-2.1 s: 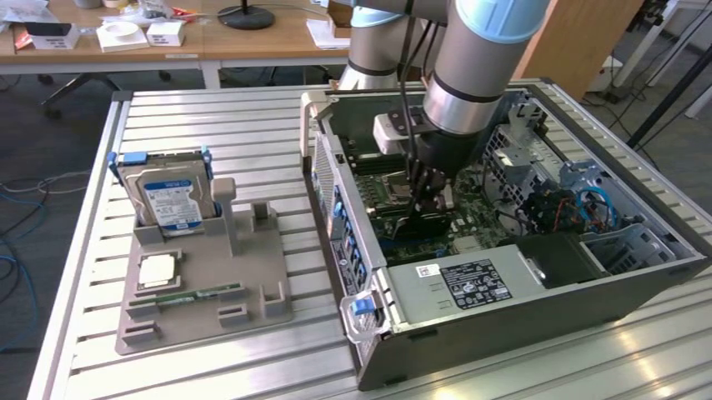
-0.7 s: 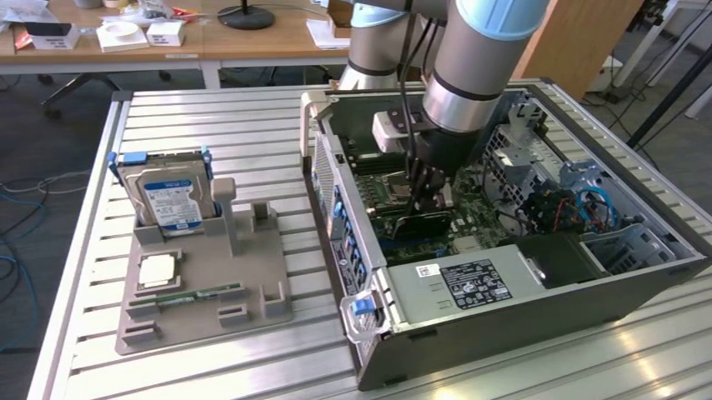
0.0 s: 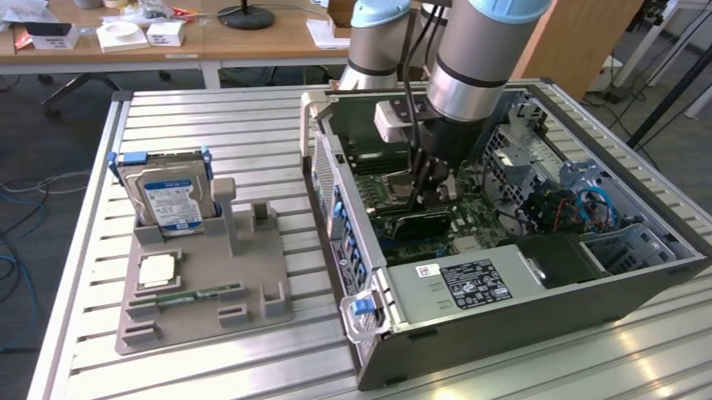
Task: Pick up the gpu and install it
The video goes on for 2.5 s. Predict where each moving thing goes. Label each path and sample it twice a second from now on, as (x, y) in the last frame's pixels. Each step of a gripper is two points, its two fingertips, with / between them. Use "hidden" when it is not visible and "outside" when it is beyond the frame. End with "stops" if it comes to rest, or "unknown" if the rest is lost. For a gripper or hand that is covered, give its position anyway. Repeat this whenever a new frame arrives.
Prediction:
gripper: (414, 206)/(414, 206) (416, 201)/(416, 201) (418, 194)/(418, 194) (421, 186)/(421, 186) (424, 177)/(424, 177) (427, 168)/(427, 168)

